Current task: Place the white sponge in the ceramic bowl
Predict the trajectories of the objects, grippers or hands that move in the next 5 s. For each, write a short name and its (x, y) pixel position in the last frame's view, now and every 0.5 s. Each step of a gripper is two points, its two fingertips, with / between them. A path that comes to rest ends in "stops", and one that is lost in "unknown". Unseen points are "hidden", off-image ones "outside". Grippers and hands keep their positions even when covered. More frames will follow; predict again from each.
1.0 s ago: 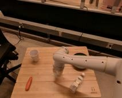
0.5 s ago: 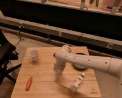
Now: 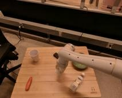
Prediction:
white sponge: (58, 72) (59, 70) (60, 68) (62, 66) (63, 64) (65, 62) (67, 60) (69, 58) (71, 58) (73, 57) (74, 57)
white robot gripper: (56, 71)/(60, 74) (57, 69)/(61, 72) (58, 67)/(62, 70) (60, 65)/(64, 68) (62, 62)/(66, 66) (63, 60)/(67, 63) (66, 58)/(69, 62) (68, 56)/(71, 60) (70, 55)/(73, 60) (71, 55)/(75, 59) (73, 55)/(76, 59)

